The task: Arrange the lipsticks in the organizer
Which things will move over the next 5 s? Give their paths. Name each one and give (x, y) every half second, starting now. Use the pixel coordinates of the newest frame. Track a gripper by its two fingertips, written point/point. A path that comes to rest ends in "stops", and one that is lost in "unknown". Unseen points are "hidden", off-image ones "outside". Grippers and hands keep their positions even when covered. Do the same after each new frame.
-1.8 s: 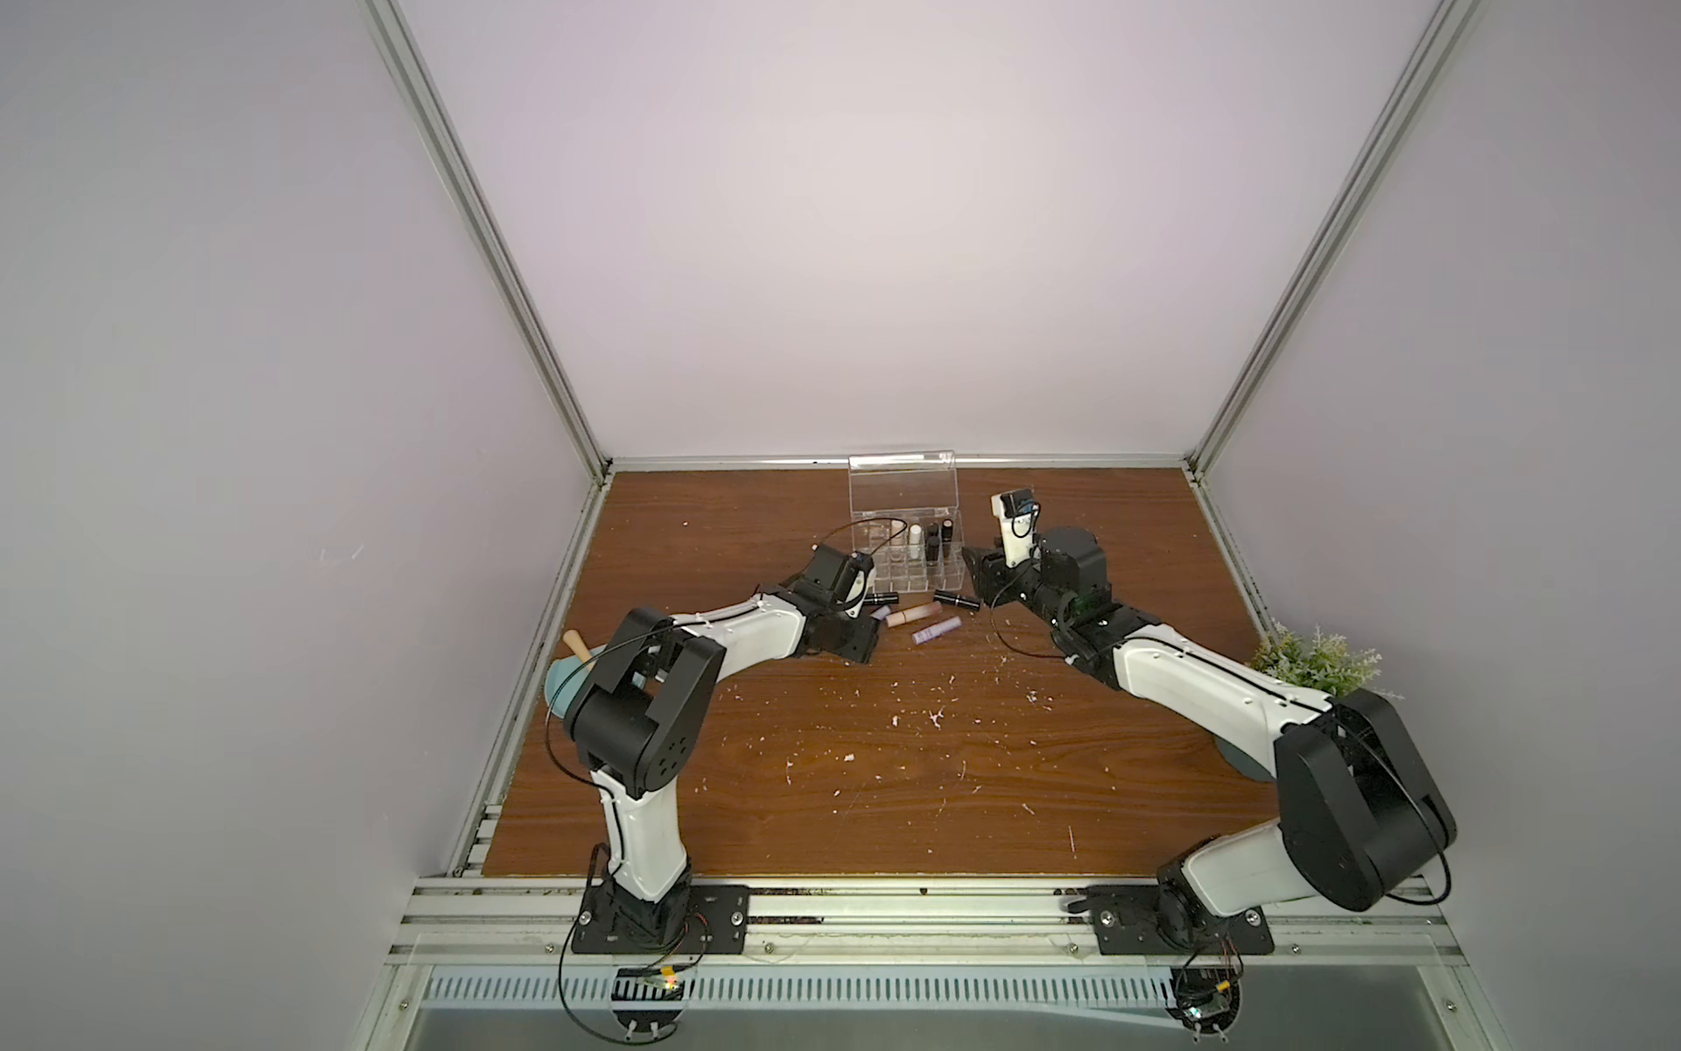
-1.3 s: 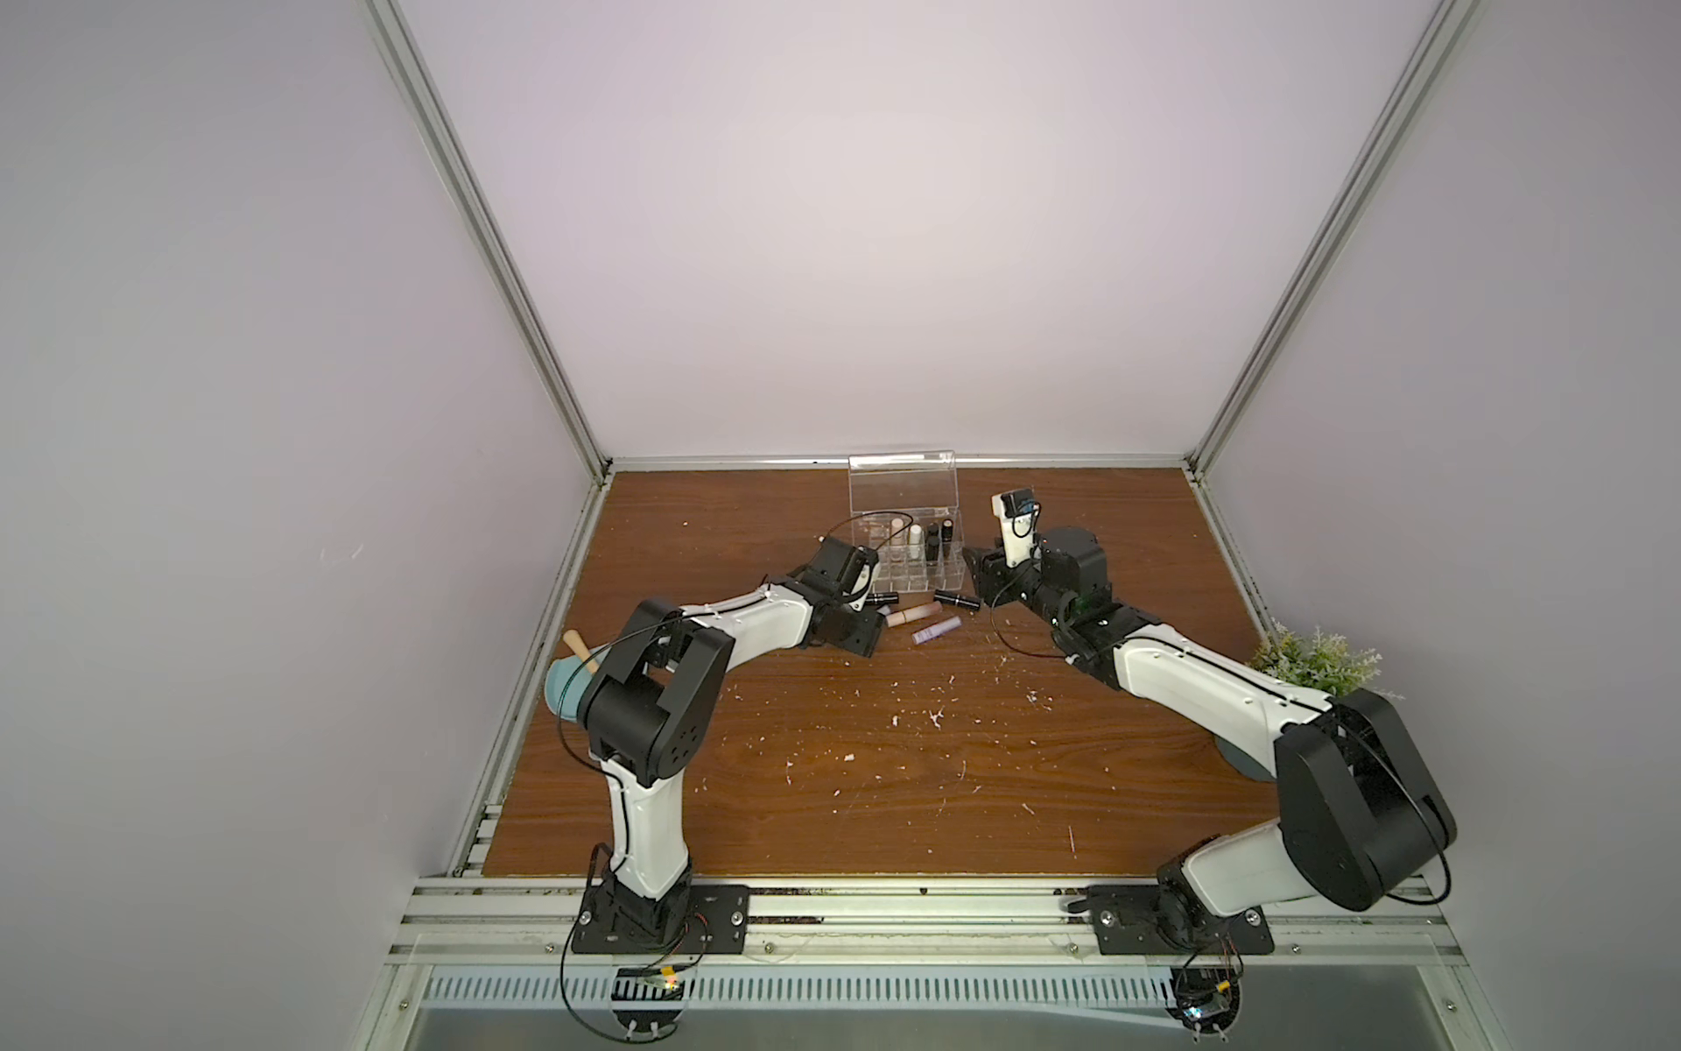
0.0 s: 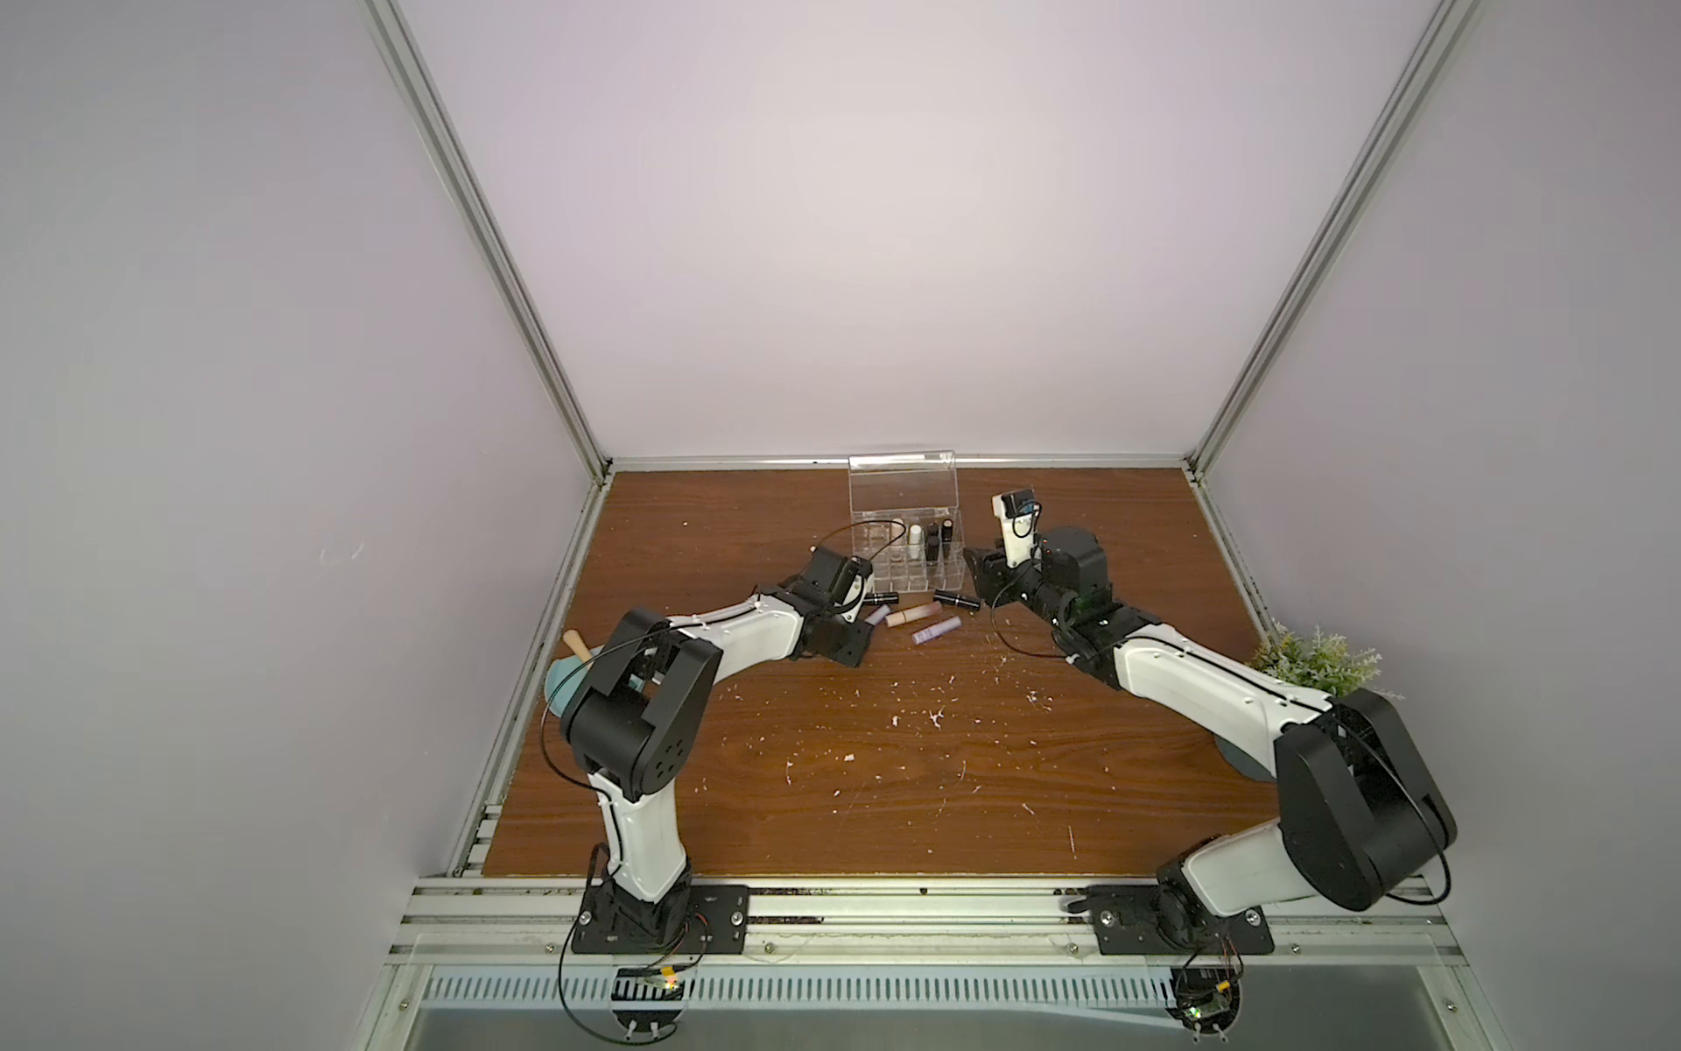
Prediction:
lilac lipstick: (872, 623) (872, 623) (874, 611) (876, 598) (877, 591) (875, 591) (873, 595) (874, 596) (871, 589) (879, 550) hidden
left gripper: (864, 623)/(875, 631) (869, 612)/(880, 620) (867, 609)/(879, 616) (865, 606)/(878, 612) (864, 605)/(877, 610) (864, 607)/(877, 612) (864, 605)/(877, 612) (866, 604)/(879, 612) (860, 610)/(887, 614) (836, 615)/(871, 616) (818, 612)/(858, 615)
right gripper: (964, 549)/(982, 552) (964, 549)/(982, 552) (939, 555)/(958, 551) (913, 561)/(934, 550) (894, 568)/(915, 552) (884, 574)/(903, 558) (876, 582)/(890, 570) (877, 581)/(886, 573) (874, 570)/(882, 562) (878, 529)/(886, 521) (877, 506)/(886, 503)

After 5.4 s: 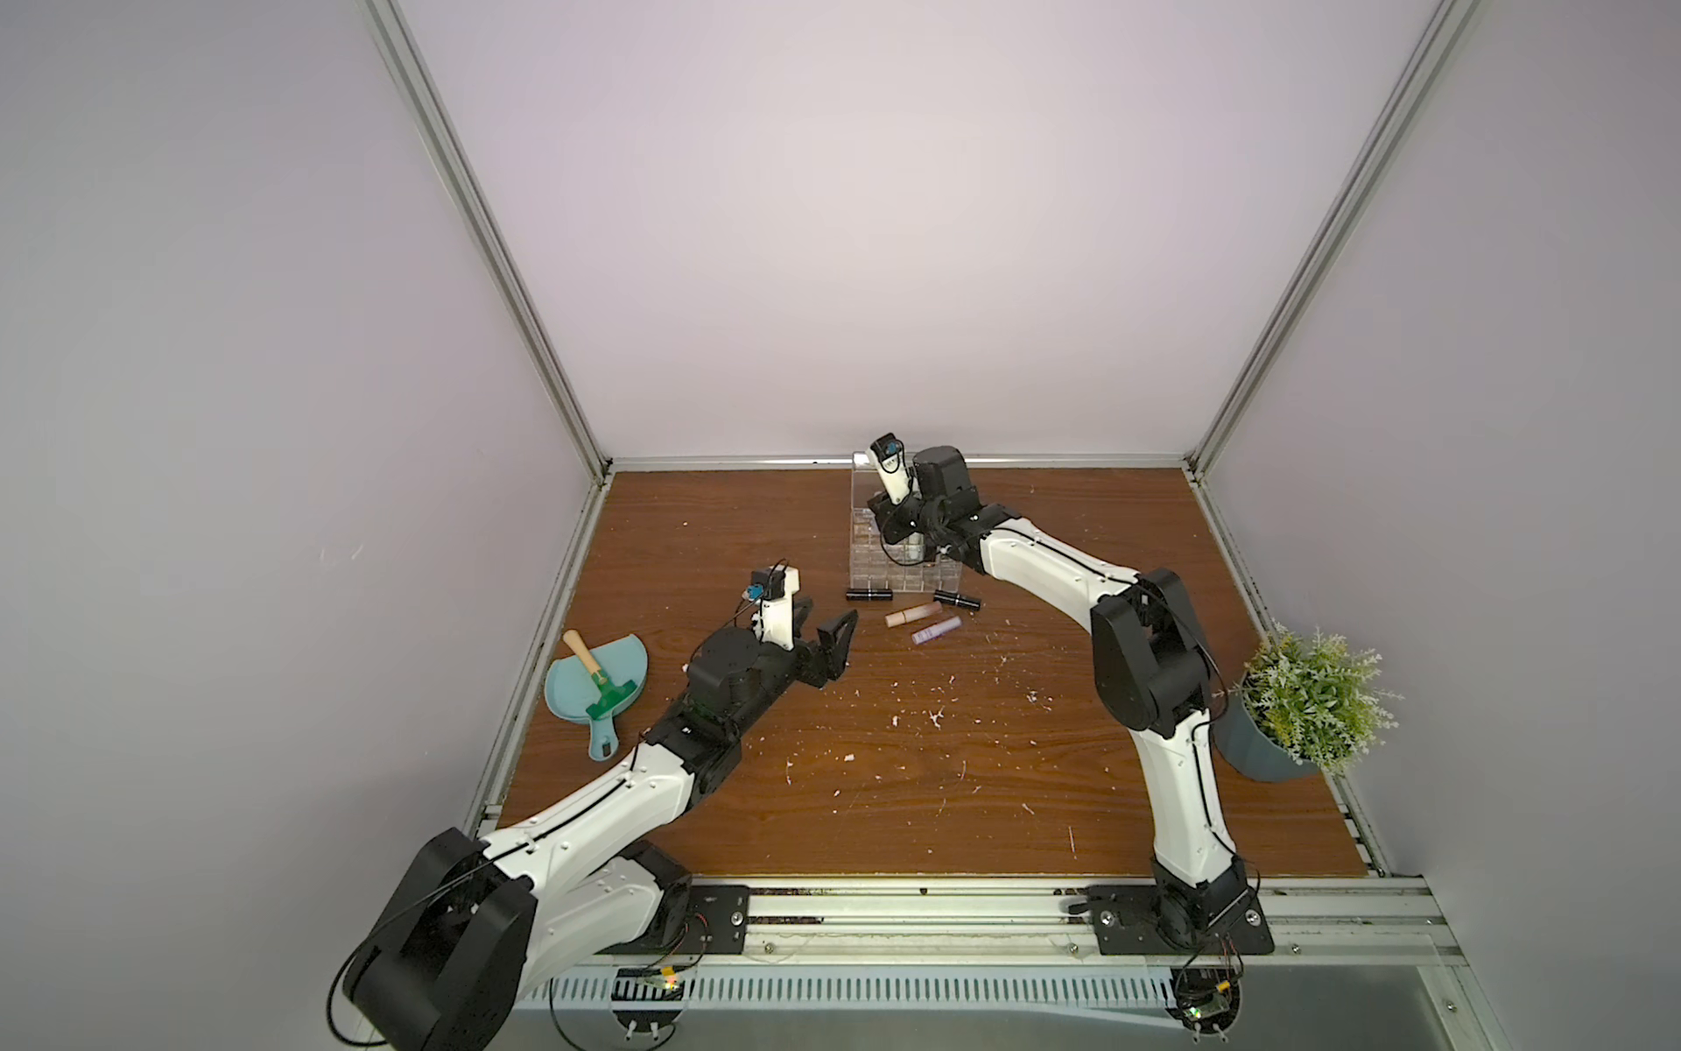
left gripper: (812, 604)/(856, 612) (812, 604)/(856, 615) (819, 604)/(864, 617) (849, 611)/(884, 624) (878, 617)/(904, 631) (905, 620)/(923, 633) (921, 622)/(938, 635) stops
right gripper: (869, 507)/(880, 512) (872, 515)/(883, 518) (869, 518)/(888, 520) (913, 525)/(933, 528) (956, 533)/(978, 535) (990, 539)/(1014, 541) stops

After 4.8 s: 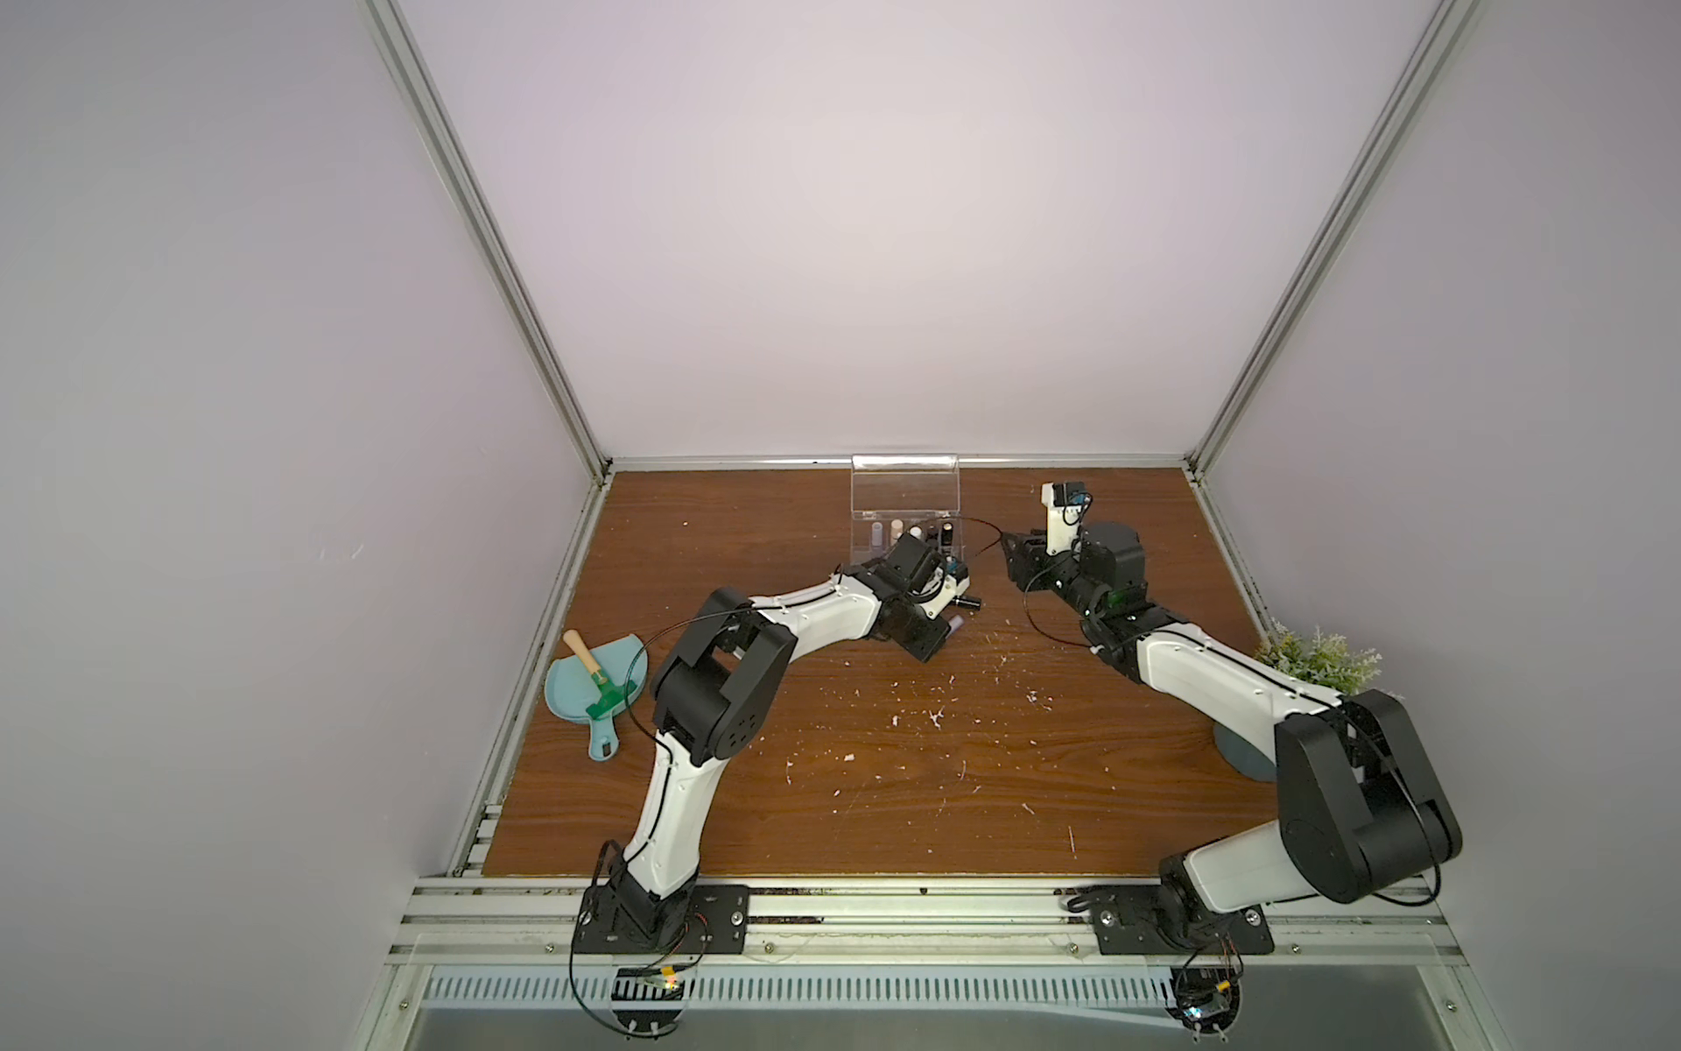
lilac lipstick: (940, 631) (938, 613) (936, 596) (931, 592) (924, 596) (904, 574) (876, 541) (875, 541) hidden hidden hidden
left gripper: (938, 625)/(948, 633) (930, 617)/(942, 623) (922, 608)/(935, 614) (917, 605)/(930, 611) (913, 606)/(930, 612) (879, 605)/(902, 611) (822, 605)/(842, 603) stops
right gripper: (1001, 536)/(1024, 539) (978, 548)/(999, 544) (955, 560)/(974, 550) (939, 571)/(956, 556) (930, 578)/(944, 564) (911, 555)/(919, 547) (877, 521)/(885, 514) (868, 518)/(876, 516) (862, 510)/(873, 513) (855, 514)/(868, 517) (851, 520)/(872, 523)

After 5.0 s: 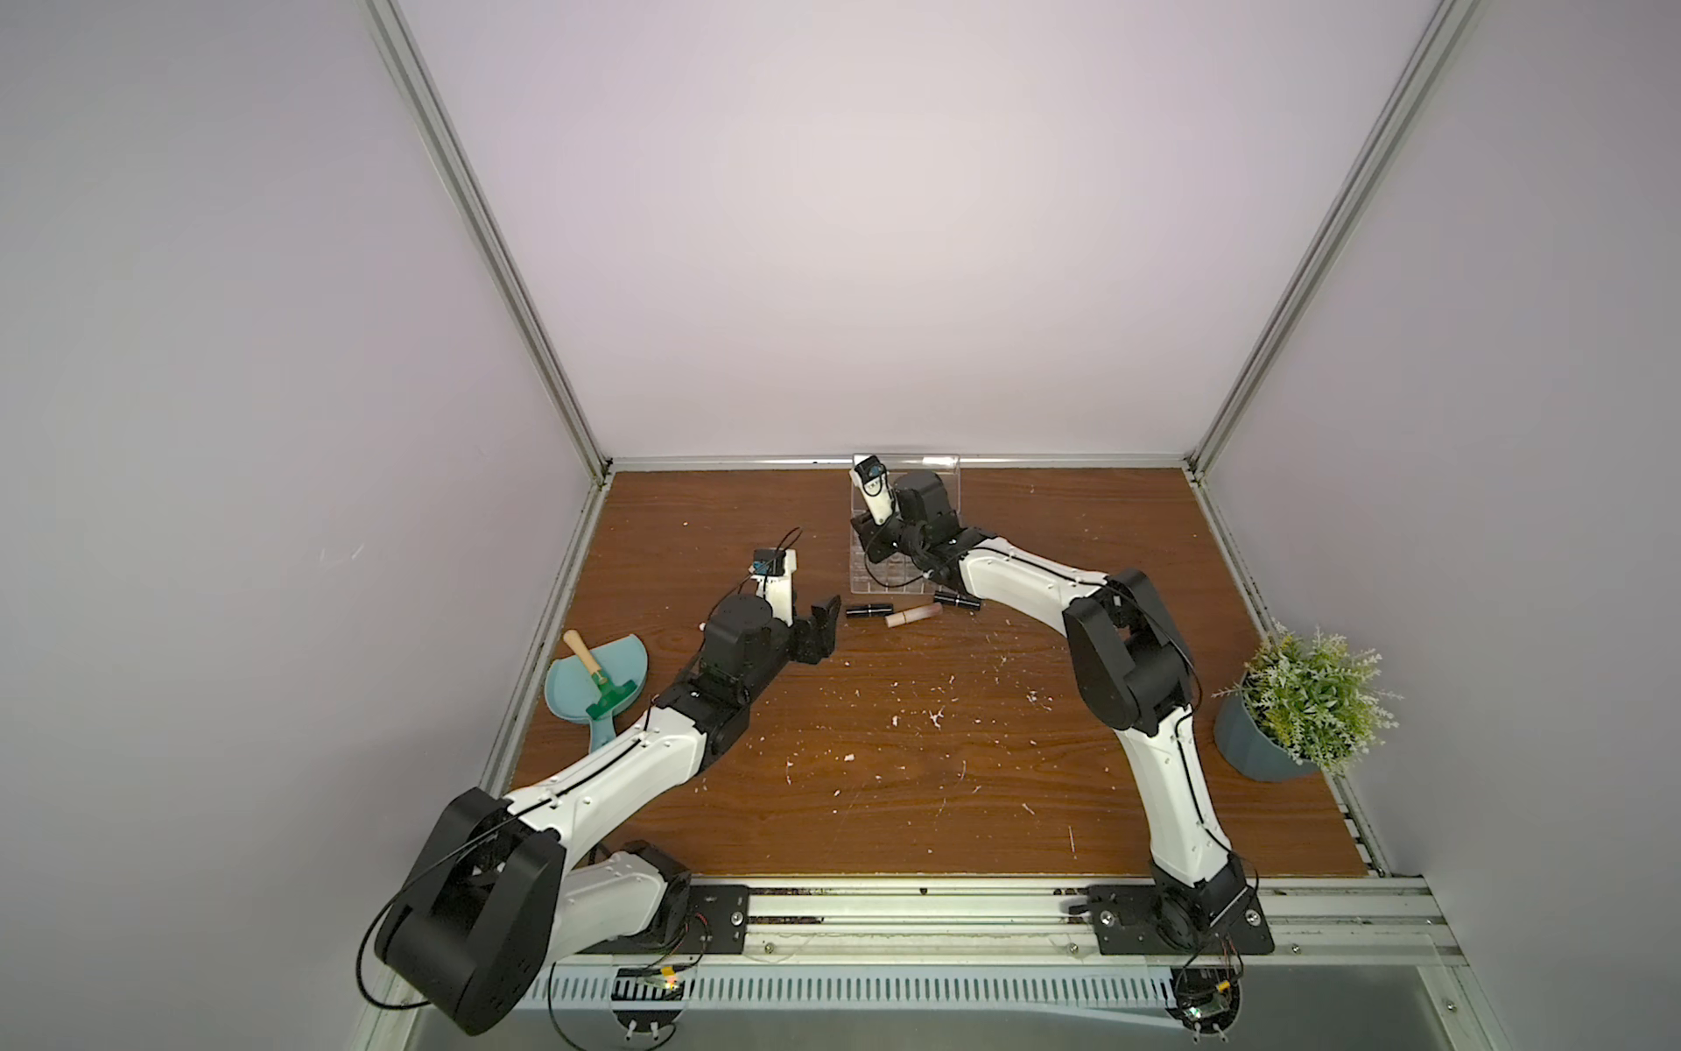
peach-pink lip gloss tube: (911, 615) (911, 615) (911, 615) (911, 615) (911, 615) (911, 615) (912, 617) (920, 629) (933, 645) (942, 660) (947, 668)
left gripper: (817, 604)/(840, 596) (836, 606)/(855, 609) (853, 605)/(866, 617) (864, 606)/(873, 625) (875, 605)/(880, 625) (876, 608)/(881, 625) (872, 616)/(877, 626) (865, 631)/(874, 638) (858, 614)/(870, 622) (867, 605)/(880, 613) (877, 606)/(890, 614)
right gripper: (851, 520)/(872, 523) (876, 533)/(901, 533) (927, 524)/(957, 525) (959, 519)/(995, 519) (970, 512)/(1014, 507) (975, 512)/(1017, 504) (978, 510)/(1020, 502) (979, 513)/(1020, 504) (972, 597)/(1006, 585) (965, 682)/(993, 666) (946, 693)/(971, 673)

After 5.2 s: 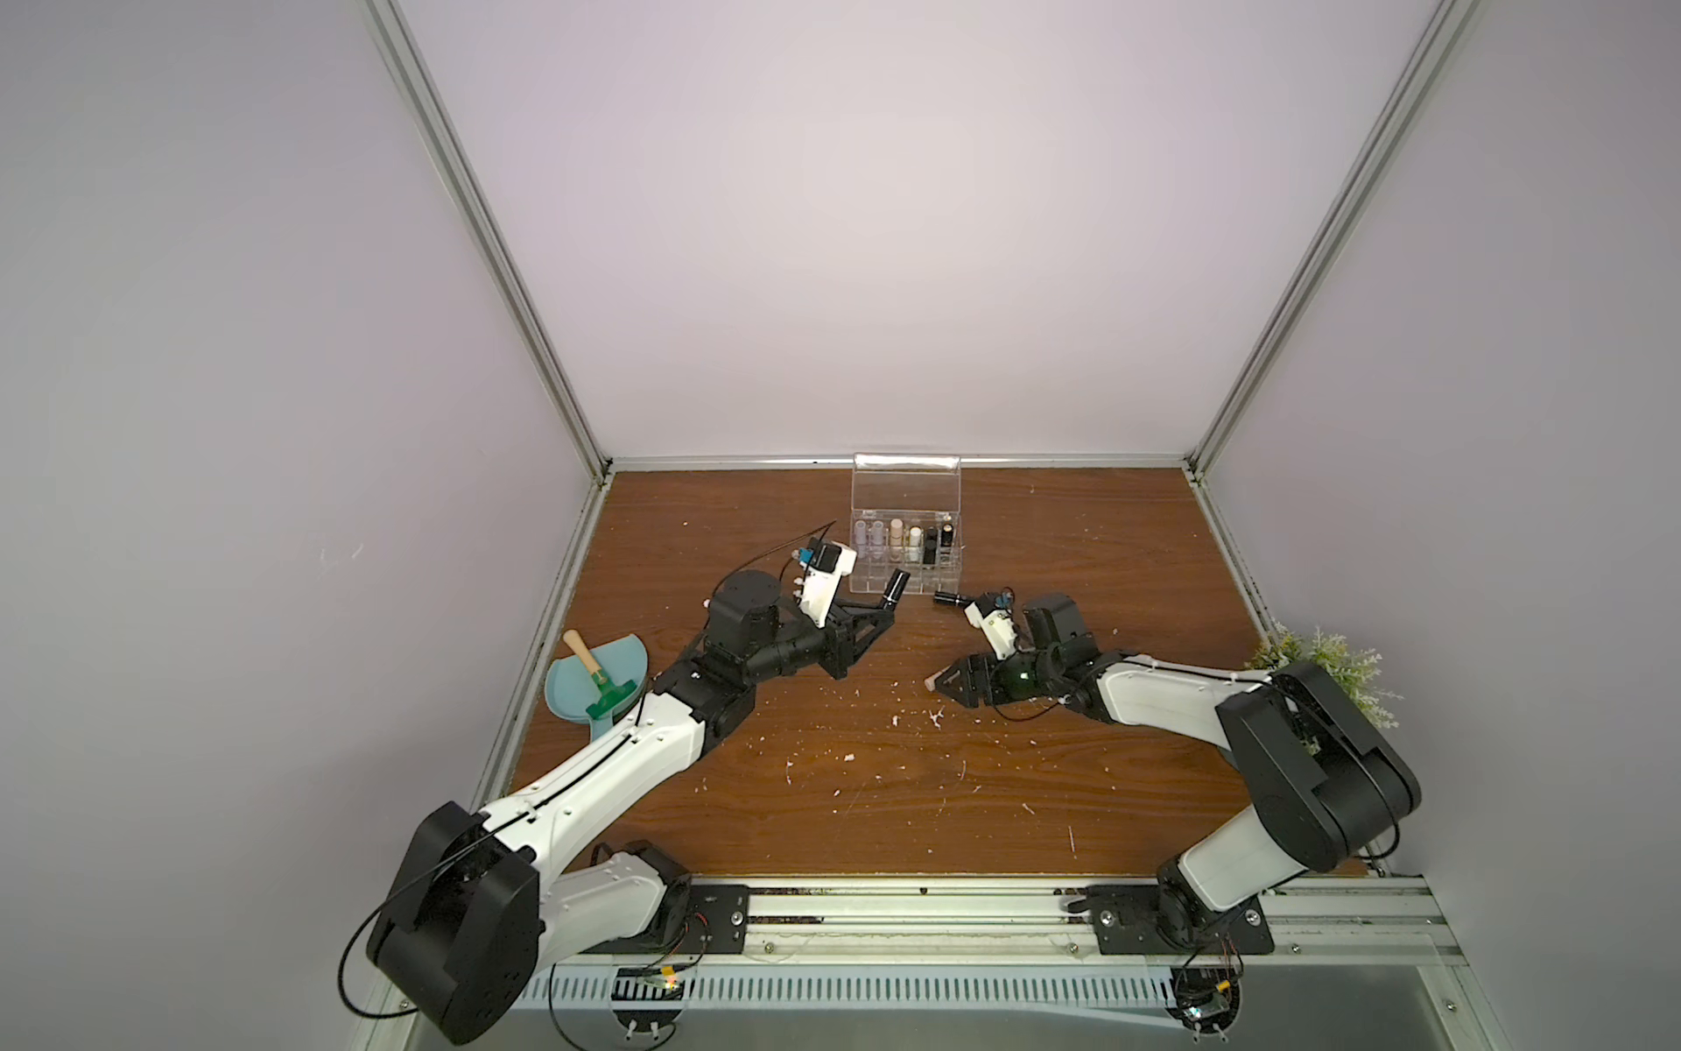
black lipstick: (893, 591) (901, 596) (922, 617) (927, 625) (927, 625) (922, 625) (932, 591) (942, 557) stops
left gripper: (880, 607)/(893, 615) (888, 612)/(901, 620) (906, 633)/(917, 643) (914, 641)/(925, 652) (917, 638)/(927, 649) (906, 633)/(930, 657) (882, 622)/(914, 644) (858, 611)/(899, 631) stops
right gripper: (935, 686)/(959, 665) (938, 675)/(964, 652) (938, 629)/(959, 603) (932, 625)/(948, 604) (930, 617)/(938, 607) (927, 607)/(935, 599) (932, 575)/(941, 568) (936, 543)/(946, 538) stops

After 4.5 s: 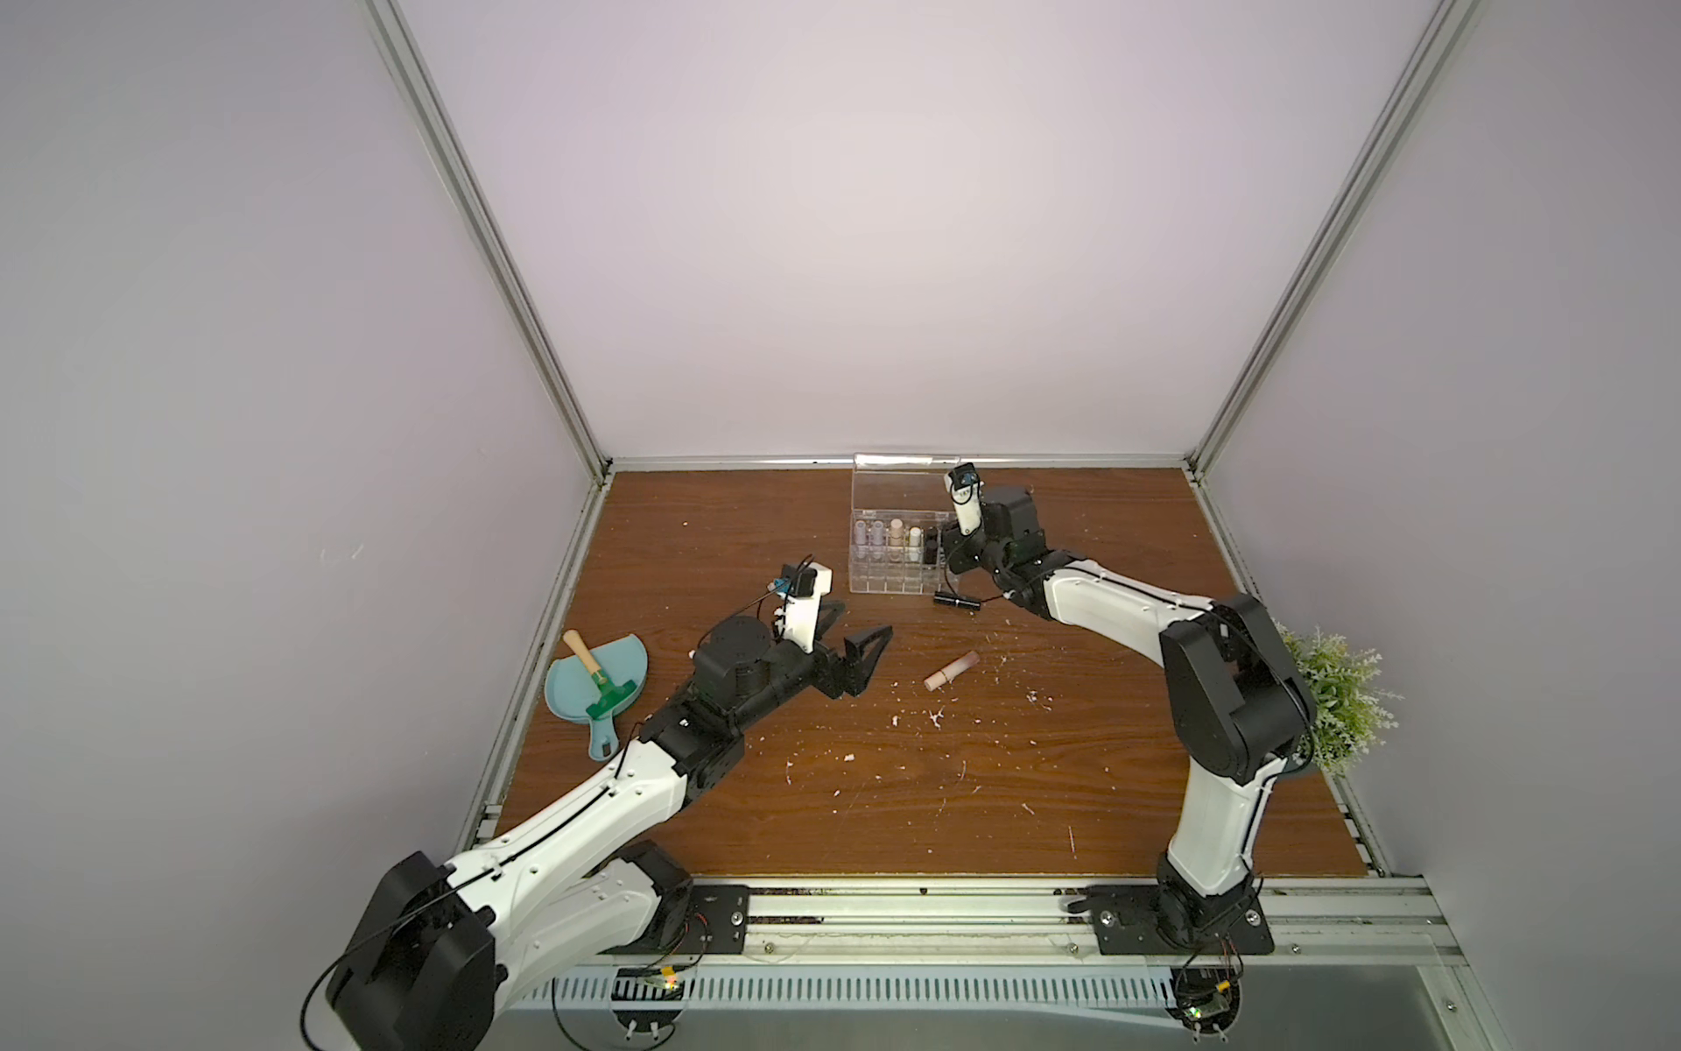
peach-pink lip gloss tube: (948, 670) (948, 670) (948, 670) (948, 670) (948, 670) (948, 670) (947, 669) (946, 646) (946, 620) stops
left gripper: (848, 607)/(893, 625) (850, 611)/(895, 632) (865, 627)/(906, 641) (905, 641)/(932, 654) (937, 654)/(957, 672) (943, 659)/(959, 673) (944, 663)/(959, 673) (939, 650)/(952, 658) (932, 633)/(946, 641) stops
right gripper: (940, 539)/(951, 536) (938, 539)/(953, 536) (940, 537)/(960, 536) (1005, 534)/(1026, 542) (1041, 544)/(1064, 552) (1047, 547)/(1073, 552) (1048, 550)/(1082, 552) (1022, 564)/(1058, 559) (959, 599)/(982, 583) (940, 599)/(953, 589) (938, 599)/(949, 591)

